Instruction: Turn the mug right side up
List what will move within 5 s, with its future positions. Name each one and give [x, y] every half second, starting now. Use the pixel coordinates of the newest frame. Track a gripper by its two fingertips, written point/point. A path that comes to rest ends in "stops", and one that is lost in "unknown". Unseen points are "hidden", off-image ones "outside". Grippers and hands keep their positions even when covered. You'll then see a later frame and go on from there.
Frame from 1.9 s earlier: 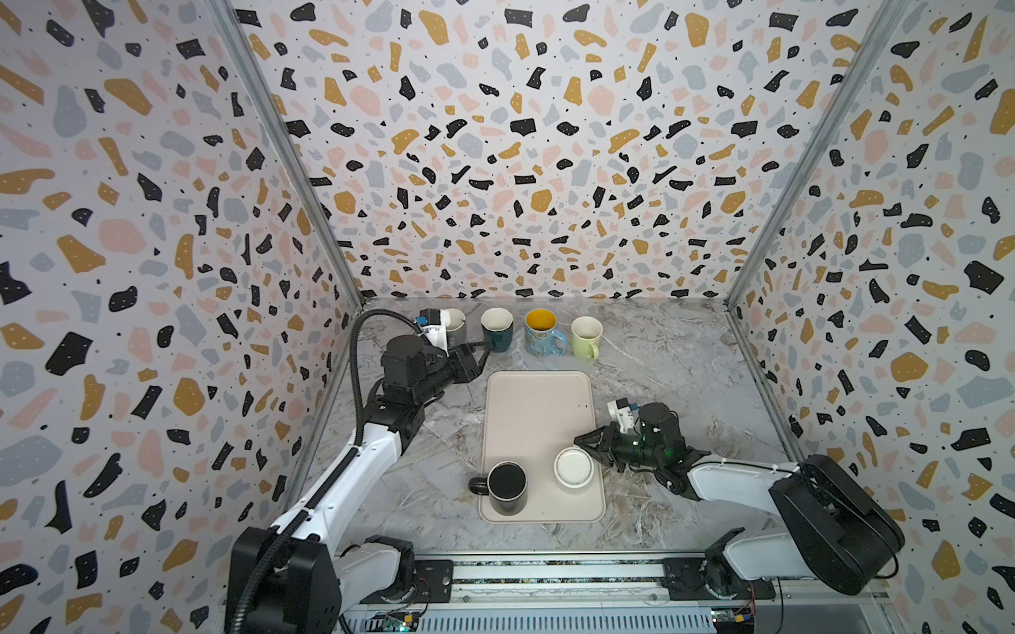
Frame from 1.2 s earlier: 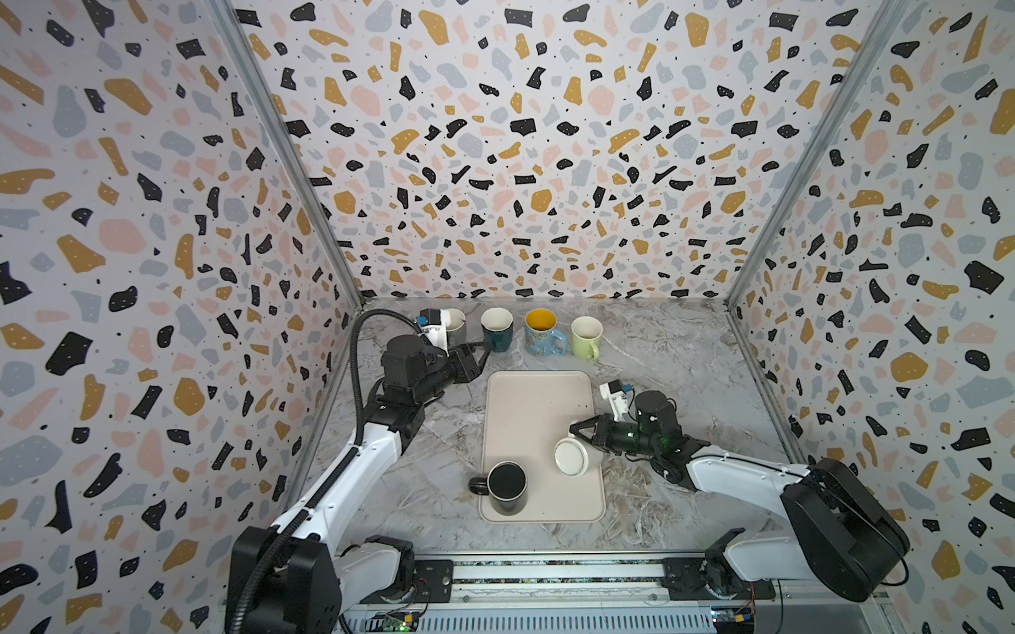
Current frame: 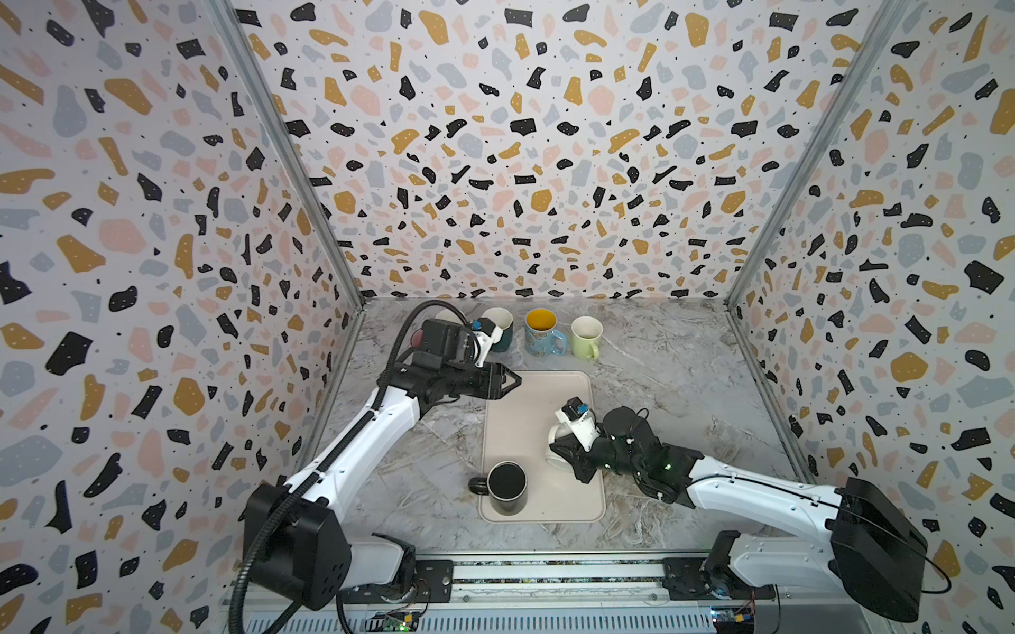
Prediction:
white mug with red interior: [566, 439] [563, 434] [560, 436] [560, 436] [561, 436] [561, 437] [561, 437] [563, 436] [538, 397] [506, 373] [478, 371]
robot's left gripper: [509, 378]/[522, 380] [528, 405]/[541, 409] [536, 413]/[549, 418] [539, 419]/[552, 425] [541, 424]/[552, 429] [540, 429]/[551, 434] [545, 434]/[550, 436] [547, 435]/[550, 436] [547, 416]/[550, 417] [492, 370]/[496, 370] [464, 386]/[468, 386]
robot's right gripper: [549, 446]/[550, 444] [545, 446]/[546, 444] [542, 450]/[543, 448] [539, 451]/[540, 448] [537, 454]/[539, 451] [538, 453]/[539, 451] [538, 453]/[539, 451] [539, 452]/[540, 450] [543, 447]/[547, 439] [555, 435]/[559, 429] [558, 430]/[562, 424]

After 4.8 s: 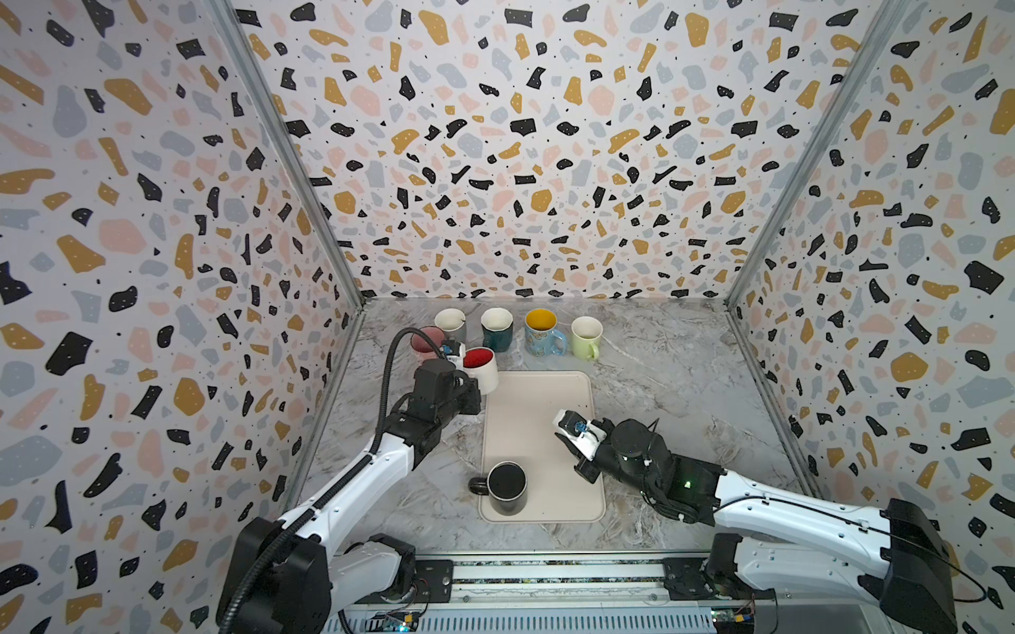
robot's left gripper: [472, 380]/[476, 380] [463, 385]/[467, 384] [464, 384]/[467, 383] [463, 380]/[467, 380] [464, 380]/[467, 379] [464, 383]/[469, 382] [462, 387]/[472, 385] [460, 384]/[473, 382] [452, 373]/[467, 367] [466, 416]/[470, 402] [455, 463]/[456, 444]

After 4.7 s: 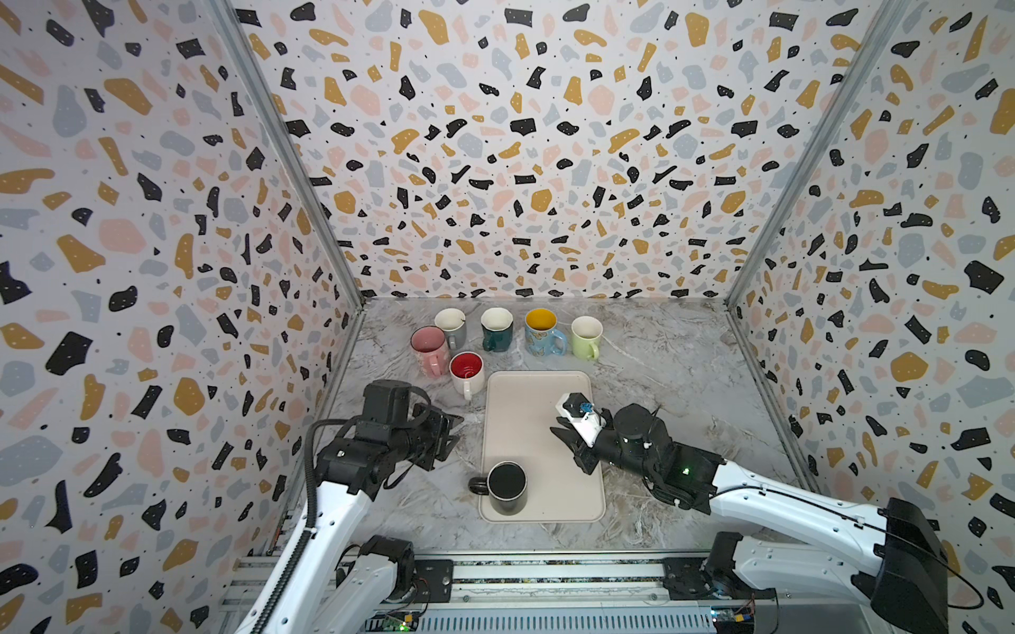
black mug: [506, 488] [506, 488] [506, 488] [506, 488] [506, 490] [509, 469] [514, 414] [519, 408] [515, 401] [521, 402] [526, 405]
robot's left gripper: [460, 434]/[463, 417] [463, 474]/[465, 454] [482, 488]/[485, 470] [488, 485]/[490, 469] [490, 482]/[491, 474] [493, 458]/[494, 453] [506, 394]/[509, 392] [525, 393]/[530, 395] [521, 399]/[526, 402] [535, 400]/[539, 404] [548, 421]/[550, 424]
robot's right gripper: [551, 428]/[556, 421] [548, 432]/[553, 424] [546, 434]/[552, 427] [545, 437]/[551, 429] [544, 439]/[550, 432] [546, 438]/[551, 431] [560, 427]/[566, 421] [561, 398]/[568, 392] [565, 393]/[571, 389] [554, 408]/[560, 405] [555, 405]/[562, 404]

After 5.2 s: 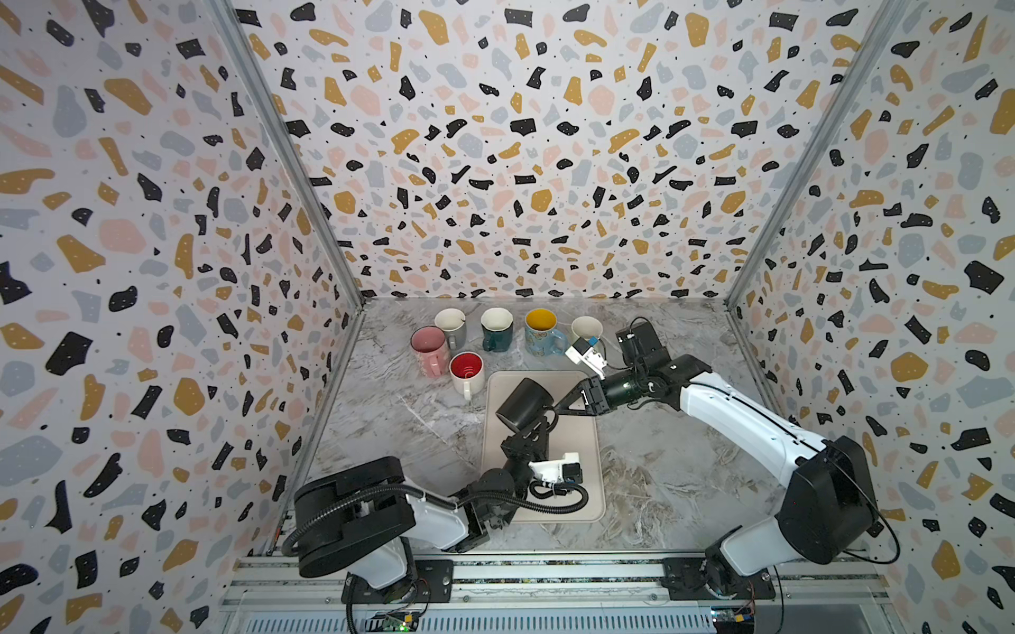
black mug: [527, 407] [528, 407] [529, 406] [528, 408] [527, 409] [525, 409] [525, 407] [523, 406] [521, 402] [523, 394] [538, 386]
robot's left gripper: [548, 419]/[549, 422] [549, 420]/[550, 423] [552, 419]/[553, 422] [551, 421]/[552, 424] [551, 421]/[552, 424] [551, 422]/[552, 425] [551, 420]/[552, 425] [550, 418]/[551, 427] [546, 413]/[549, 423] [542, 410]/[546, 420] [517, 399]/[528, 409]

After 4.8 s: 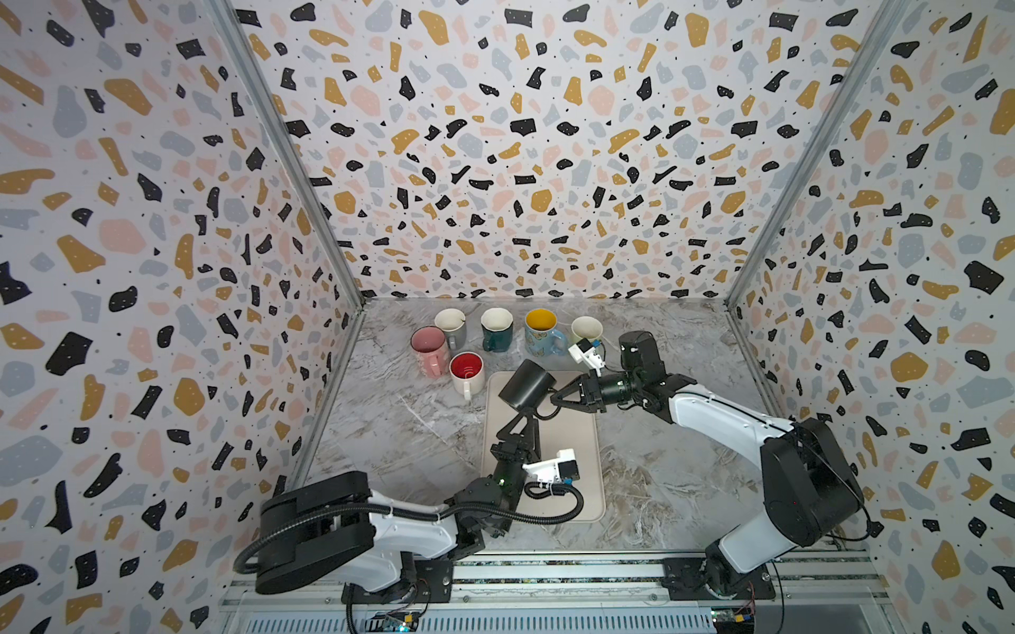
black mug: [528, 388] [554, 381] [584, 377] [617, 380] stops
robot's left gripper: [532, 407]/[538, 418] [498, 391]/[518, 400] [453, 342]/[491, 349] [441, 333]/[478, 335] [428, 337]/[466, 333] [427, 337]/[466, 332] [426, 337]/[466, 332] [424, 336]/[465, 331] [392, 343]/[435, 332] [361, 397]/[402, 377] [364, 406]/[405, 389]
robot's right gripper: [553, 399]/[554, 401] [573, 394]/[575, 396] [596, 374]/[601, 374] [628, 385]/[634, 384] [629, 392]/[635, 392] [628, 391]/[634, 391] [627, 389]/[632, 389] [620, 389]/[632, 389] [621, 376]/[659, 376] [672, 374]/[713, 381] [669, 385]/[709, 388]

